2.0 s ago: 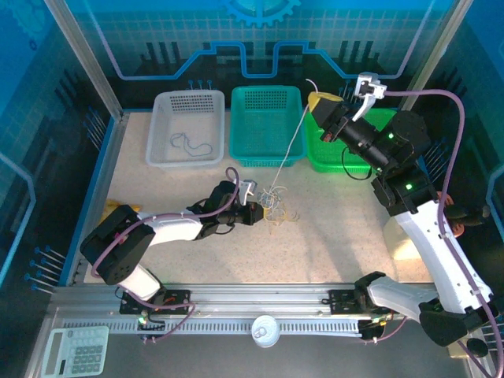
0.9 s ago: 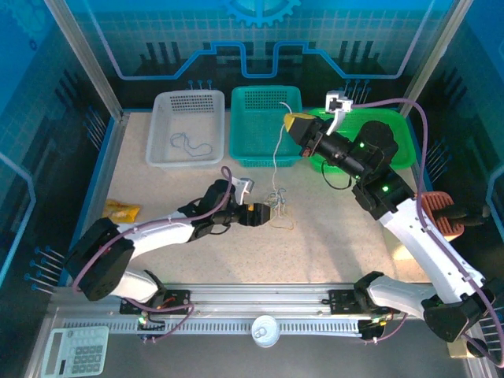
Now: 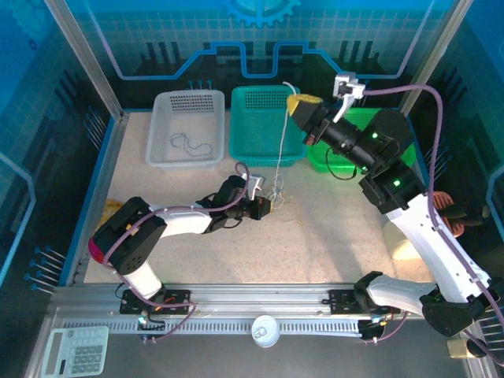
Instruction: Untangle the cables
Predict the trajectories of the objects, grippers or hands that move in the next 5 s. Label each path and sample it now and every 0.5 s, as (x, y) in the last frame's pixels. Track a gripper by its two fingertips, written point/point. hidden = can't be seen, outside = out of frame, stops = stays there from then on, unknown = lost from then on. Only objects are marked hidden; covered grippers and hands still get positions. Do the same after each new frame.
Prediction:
white cable: (280, 154) (295, 132) (312, 96) (284, 132) (281, 86) (265, 108) (258, 127) (260, 130) (263, 134) stops
robot's left gripper: (271, 205)/(271, 205) (272, 205)/(272, 205) (266, 212)/(266, 212) (256, 204)/(272, 208) (245, 197)/(266, 203) (230, 193)/(253, 197) (223, 191)/(246, 193) (222, 191)/(244, 192) (223, 196)/(246, 196) (228, 204)/(251, 203) (230, 205)/(252, 203)
robot's right gripper: (291, 98)/(291, 98) (320, 56)/(320, 56) (321, 80)/(321, 80) (311, 75)/(311, 75) (291, 45)/(291, 45) (268, 57)/(268, 57) (251, 112)/(263, 113) (258, 95)/(277, 95) (272, 173)/(288, 172) (290, 203)/(301, 202) (284, 205)/(292, 204)

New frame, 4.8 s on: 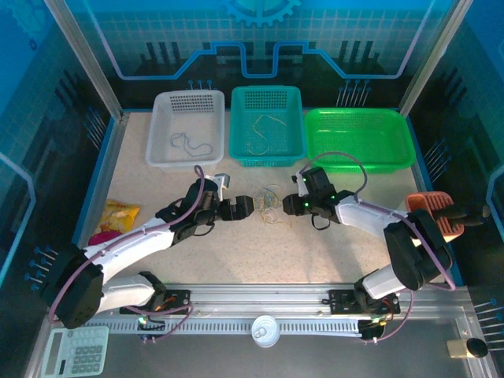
yellow cable: (275, 214) (274, 213) (276, 202) (278, 185) (278, 177) (279, 169) (278, 166) (277, 156) (288, 124) (305, 124) (302, 114)
white cable: (270, 202) (269, 203) (270, 202) (270, 203) (274, 206) (277, 208) (278, 214) (274, 212) stops
white cable: (266, 202) (266, 202) (267, 202) (269, 202) (271, 204) (273, 207) (274, 212) (270, 209) stops
blue cable: (269, 199) (269, 199) (269, 198) (269, 198) (269, 201) (268, 203) (268, 206) (265, 209) (262, 212) stops
yellow cable: (269, 209) (269, 209) (269, 209) (269, 210) (271, 211) (273, 212) (274, 216) (272, 217) (272, 219) stops
robot's left gripper: (229, 205)/(252, 203) (231, 204)/(253, 202) (233, 202)/(254, 200) (238, 200)/(258, 202) (241, 191)/(260, 197) (254, 191)/(273, 198) (263, 187)/(281, 195) (266, 196)/(279, 202) (262, 207)/(274, 211) (261, 208)/(273, 213) (259, 198)/(277, 205)
robot's right gripper: (286, 205)/(294, 204) (287, 203)/(287, 203) (287, 178)/(287, 178) (285, 160)/(285, 160) (283, 135)/(283, 135) (282, 130)/(282, 130) (279, 130)/(279, 130) (280, 119)/(280, 119) (304, 81)/(304, 81) (326, 61)/(326, 61) (334, 58)/(334, 58)

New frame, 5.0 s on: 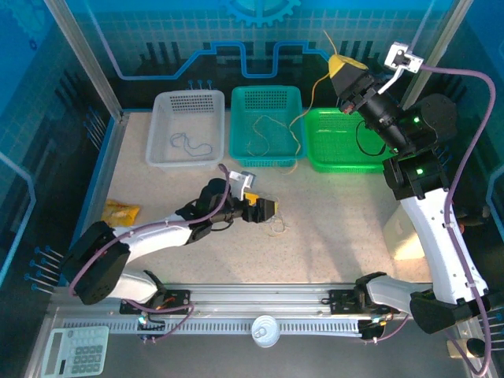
yellow cable: (302, 114) (318, 115) (321, 80) (339, 138) (337, 141) stops
robot's left gripper: (259, 198)/(277, 205) (252, 195)/(271, 202) (245, 194)/(265, 200) (243, 192)/(264, 199) (243, 192)/(263, 198) (242, 191)/(262, 197) (238, 190)/(259, 194) (229, 196)/(251, 194) (230, 200)/(251, 196) stops
robot's right gripper: (334, 58)/(334, 58) (336, 53)/(336, 53) (356, 17)/(356, 17) (350, 84)/(350, 84) (342, 105)/(342, 106) (327, 106)/(346, 113) (293, 143)/(312, 145) (286, 205)/(299, 205) (282, 210)/(291, 210) (274, 201)/(282, 200) (274, 198)/(277, 198)

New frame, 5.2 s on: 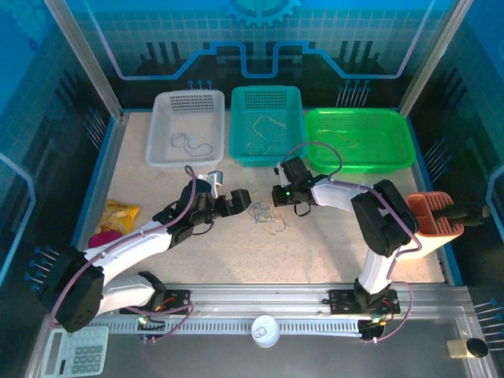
white cable: (274, 214) (266, 186) (265, 185) (265, 190) (266, 191) (267, 193) (266, 195) (265, 194) (263, 188) (260, 186) (261, 174)
white cable: (265, 209) (266, 200) (264, 194) (266, 198) (266, 199) (266, 200) (263, 204) (260, 208) stops
blue cable: (262, 213) (263, 202) (257, 193) (260, 196) (259, 198) (258, 199) (255, 203) (253, 208) stops
yellow cable: (271, 221) (271, 211) (269, 205) (270, 209) (270, 210) (269, 211) stops
robot's left gripper: (229, 201)/(249, 196) (229, 201)/(249, 195) (230, 190)/(245, 184) (249, 195)/(258, 194) (254, 192)/(263, 192) (263, 193)/(267, 193) (265, 189)/(265, 190) (267, 179)/(267, 179) (271, 169)/(271, 169) (271, 168)/(271, 168) (265, 145)/(265, 145)
robot's right gripper: (275, 197)/(275, 197) (276, 171)/(276, 171) (276, 174)/(276, 174) (273, 178)/(273, 178) (271, 180)/(271, 180) (270, 180)/(270, 180) (272, 178)/(275, 178) (275, 186)/(289, 186) (264, 197)/(279, 194) (257, 192)/(264, 191) (264, 198)/(264, 198)

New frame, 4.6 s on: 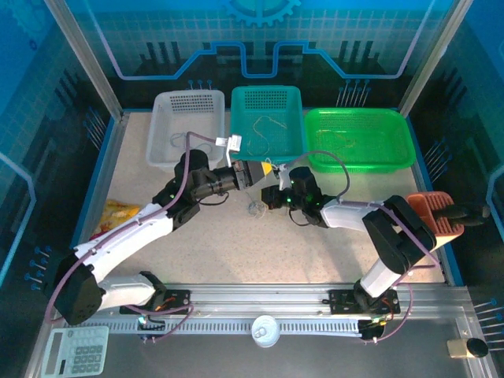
white cable: (259, 185) (261, 171) (263, 158) (265, 144) (261, 126) (257, 101) (257, 84) (259, 105) (244, 121) (254, 134) (262, 145)
robot's left gripper: (271, 167)/(271, 167) (263, 142)/(263, 142) (264, 140)/(264, 140) (269, 100)/(269, 100) (267, 68)/(267, 68) (264, 28)/(264, 28) (261, 28)/(261, 28) (259, 71)/(269, 68) (245, 81)/(264, 73) (249, 104)/(272, 99) (244, 130)/(270, 136)
robot's right gripper: (260, 193)/(261, 192) (264, 198)/(264, 198) (265, 195)/(266, 195) (263, 199)/(268, 199) (259, 196)/(273, 194) (262, 187)/(278, 182) (287, 187)/(306, 182) (297, 192)/(317, 189) (292, 190)/(316, 187) (289, 190)/(314, 188) (289, 186)/(314, 184)

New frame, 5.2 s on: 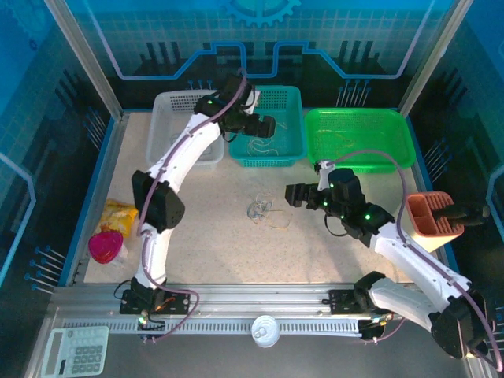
white cable: (262, 206) (262, 206) (262, 206) (263, 203) (266, 196) (269, 190) (270, 189) (266, 193) (264, 195) stops
robot's left gripper: (242, 126)/(269, 130) (230, 161)/(253, 158) (221, 187)/(242, 182) (222, 185)/(242, 180) (222, 185)/(242, 180) (231, 186)/(250, 182) (247, 186)/(256, 184) (256, 189)/(262, 187) (258, 188)/(263, 187) stops
robot's right gripper: (289, 188)/(311, 186) (281, 197)/(294, 197) (273, 197)/(283, 198) (273, 197)/(276, 198) (275, 184)/(275, 184) (279, 180)/(279, 180) (279, 180)/(279, 180) (274, 183)/(274, 183) (272, 183)/(272, 183) (271, 187)/(271, 187) (271, 188)/(271, 188)

